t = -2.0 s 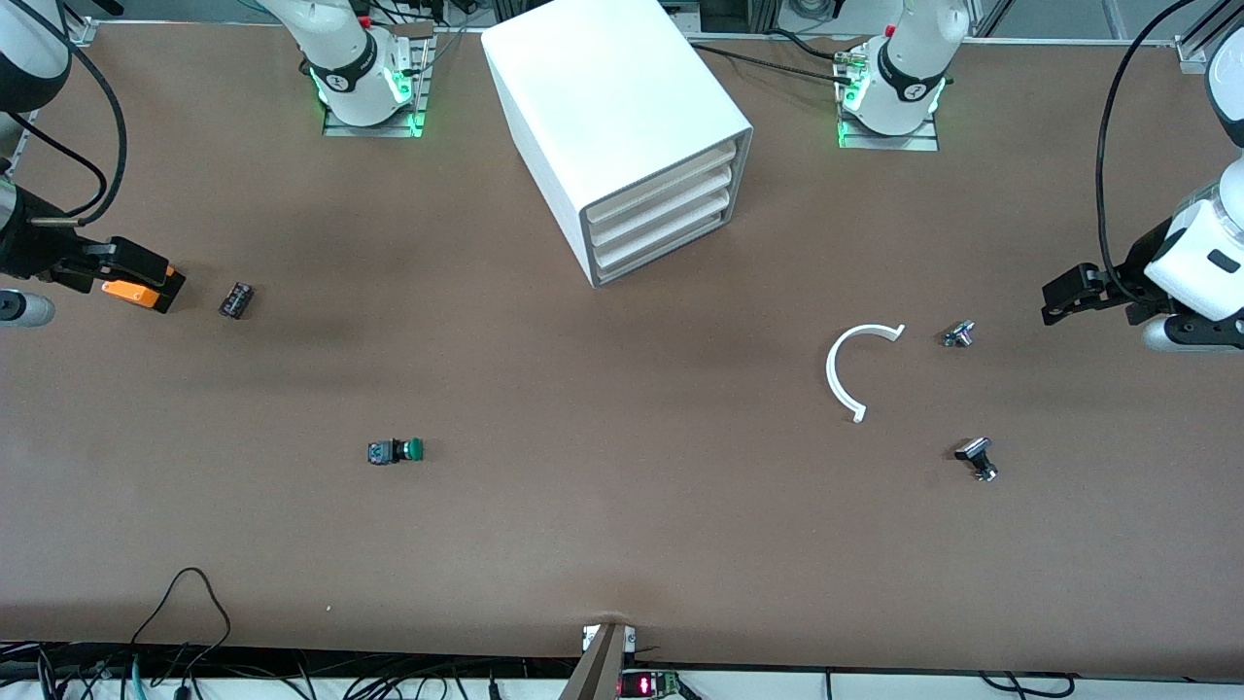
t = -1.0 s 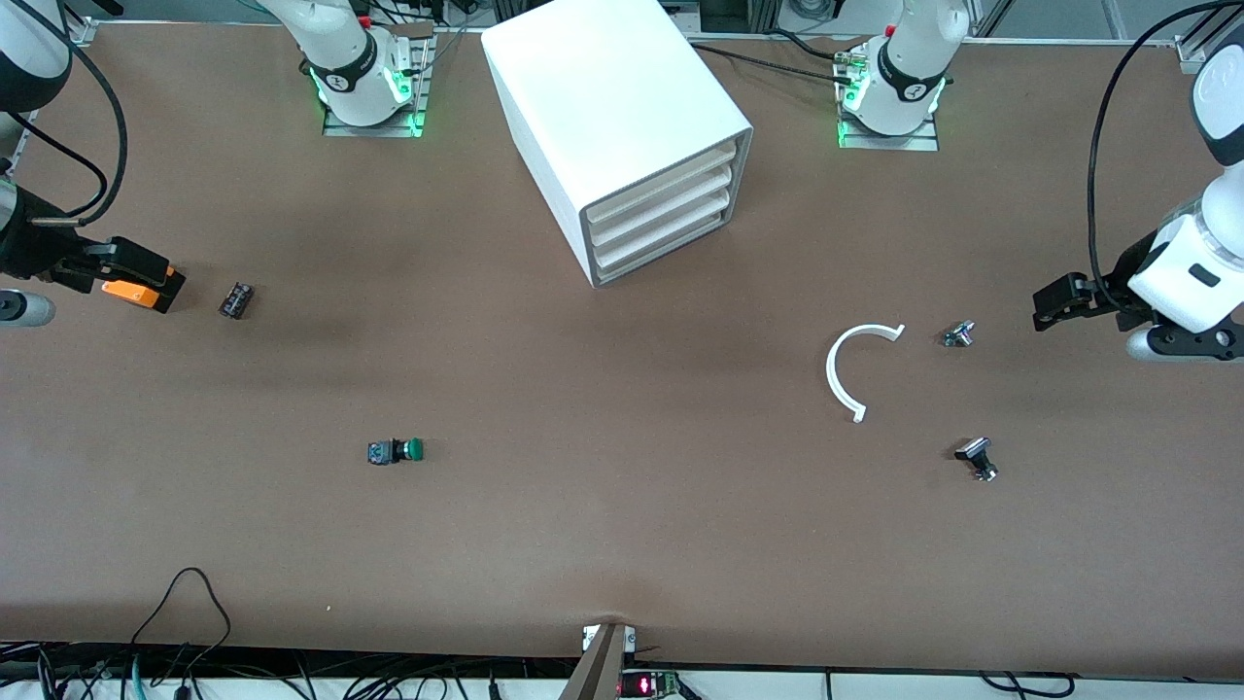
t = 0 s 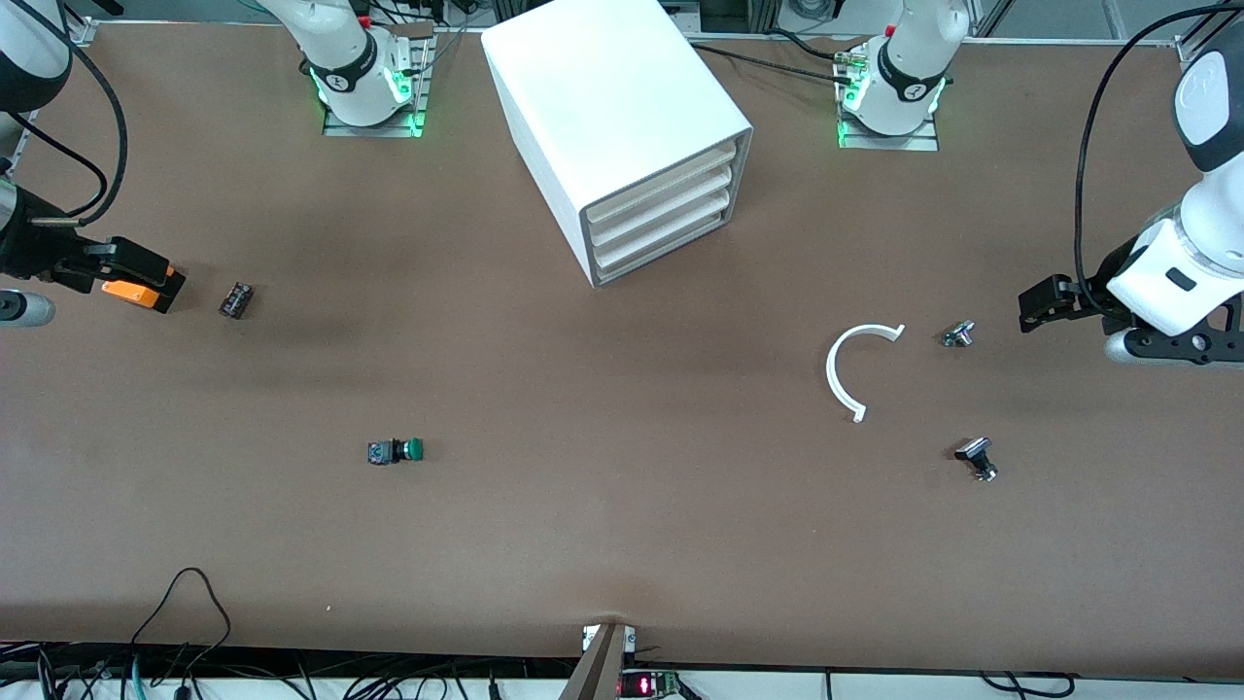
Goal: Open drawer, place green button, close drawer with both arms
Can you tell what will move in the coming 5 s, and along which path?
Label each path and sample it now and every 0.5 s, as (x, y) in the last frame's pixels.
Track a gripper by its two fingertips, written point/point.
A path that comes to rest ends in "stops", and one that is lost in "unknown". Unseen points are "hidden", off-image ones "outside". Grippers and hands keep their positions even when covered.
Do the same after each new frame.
robot's left gripper: (1024, 325)/(1100, 328) (1023, 325)/(1100, 329) (1022, 328)/(1098, 331) (1020, 329)/(1095, 332) (995, 317)/(1060, 319) (898, 298)/(937, 308) (797, 257)/(818, 272) (726, 239)/(740, 259) (685, 225)/(698, 242) (665, 208)/(677, 221) (672, 215)/(674, 218)
robot's right gripper: (94, 286)/(169, 289) (94, 286)/(169, 289) (99, 286)/(174, 289) (101, 289)/(177, 291) (113, 294)/(189, 294) (128, 326)/(202, 326) (184, 397)/(251, 395) (267, 410)/(329, 402) (292, 431)/(347, 404) (325, 455)/(358, 407) (367, 463)/(378, 411)

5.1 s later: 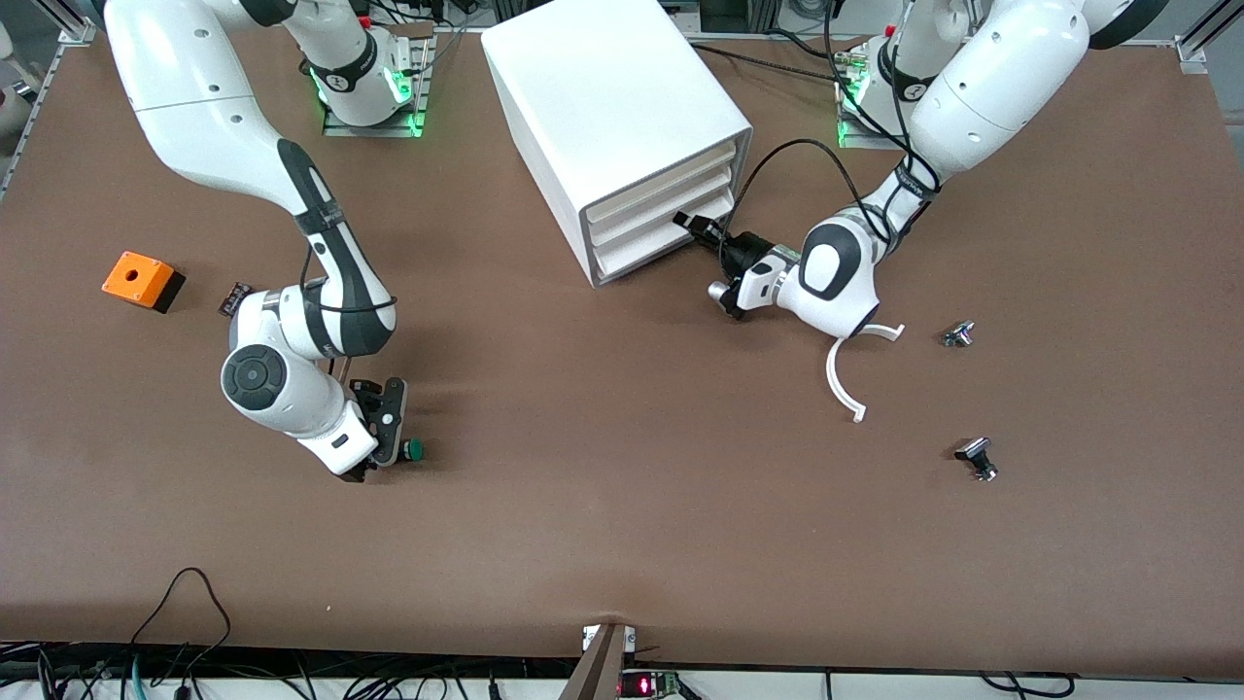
green push button: (395, 451) (395, 451) (395, 451) (417, 460) (482, 419) (548, 378) (613, 338) (658, 298) (678, 285) (681, 291) (684, 296)
white drawer: (636, 200) (663, 237) (692, 278) stops
robot's left gripper: (673, 217)/(675, 219) (705, 273)/(707, 275) (733, 314)/(736, 316) (752, 350)/(770, 367) (839, 368)/(880, 402) (977, 308)/(1040, 345) (1054, 269)/(1137, 284) (1078, 275)/(1158, 279) (1076, 257)/(1154, 248) (1081, 243)/(1155, 233) (1087, 244)/(1161, 233)
robot's right gripper: (368, 465)/(378, 413) (378, 471)/(387, 421) (382, 465)/(385, 441) (406, 478)/(407, 455) (453, 461)/(451, 436) (530, 410)/(523, 385) (603, 349)/(592, 327) (660, 297)/(648, 277) (669, 291)/(656, 271) (679, 309)/(669, 290) (678, 315)/(667, 291)

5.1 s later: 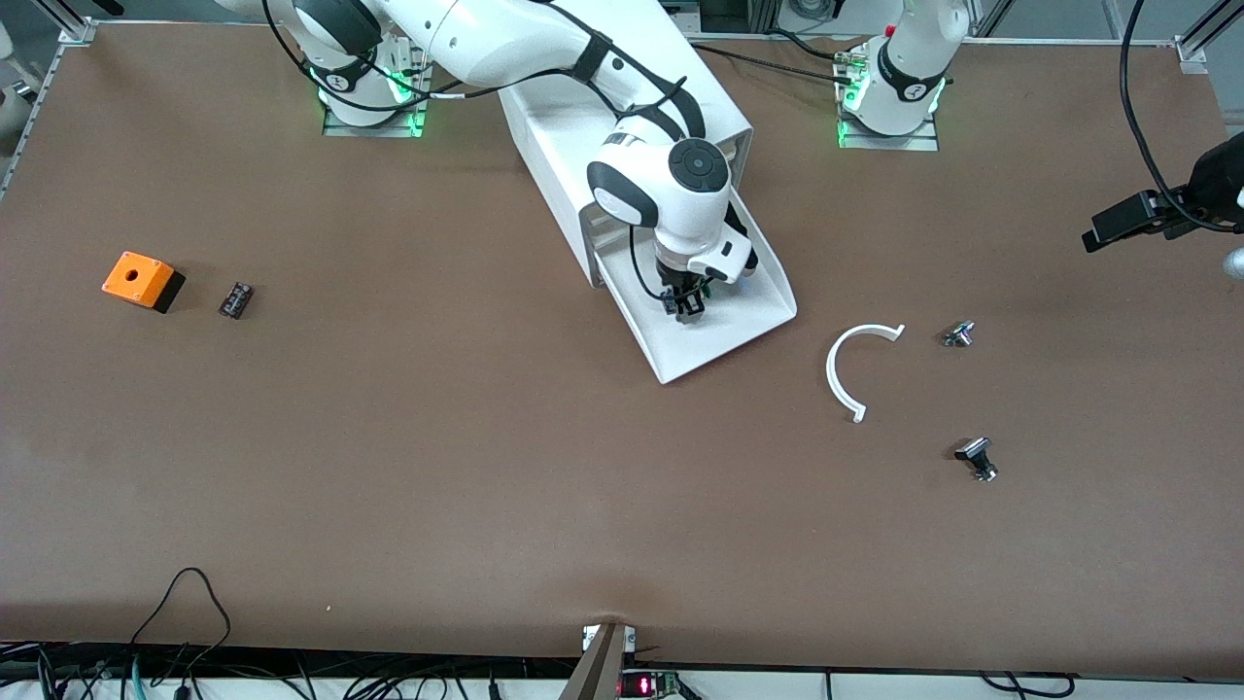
white drawer: (694, 284) (694, 284) (694, 284) (694, 284) (694, 284) (694, 284) (694, 284) (694, 284) (690, 278) (667, 246) (644, 213)
robot's left gripper: (1087, 245)/(1161, 234) (1087, 246)/(1160, 235) (1075, 258)/(1148, 248) (1055, 275)/(1126, 266) (1032, 295)/(1103, 287) (994, 313)/(1059, 306) (870, 363)/(927, 350) (773, 381)/(819, 362) (736, 361)/(779, 340) (708, 323)/(753, 305) (673, 257)/(718, 243)
robot's right gripper: (679, 317)/(667, 286) (686, 298)/(673, 250) (662, 269)/(653, 217) (503, 335)/(526, 274) (448, 358)/(500, 306) (358, 360)/(428, 346) (222, 350)/(292, 364) (116, 288)/(188, 310) (71, 278)/(147, 291) (71, 278)/(148, 285) (67, 250)/(145, 256)

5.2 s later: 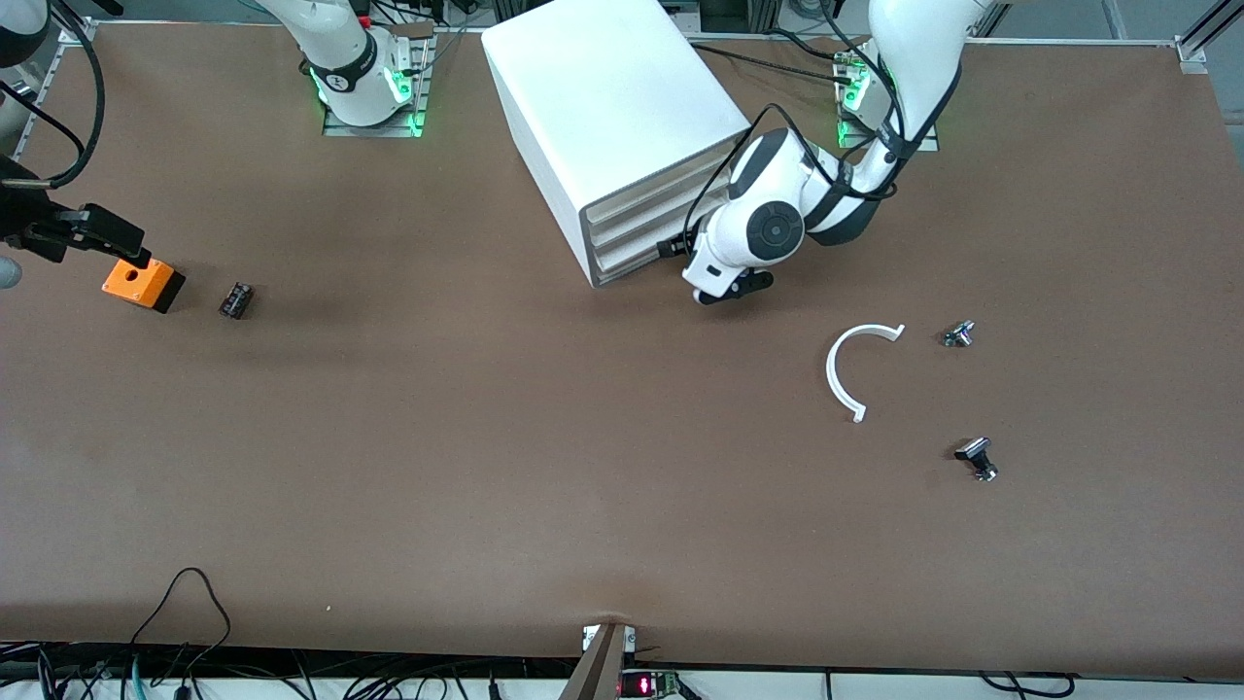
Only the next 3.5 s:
robot's left gripper: (667, 243)/(712, 231) (664, 236)/(711, 230) (713, 295)/(761, 290) (857, 329)/(907, 319) (979, 281)/(1047, 273) (1025, 262)/(1103, 251) (1002, 264)/(1078, 255) (1017, 266)/(1096, 264)
robot's right gripper: (66, 257)/(144, 263) (75, 263)/(151, 269) (81, 263)/(156, 268) (86, 264)/(161, 268) (88, 264)/(162, 268) (95, 265)/(170, 268) stops

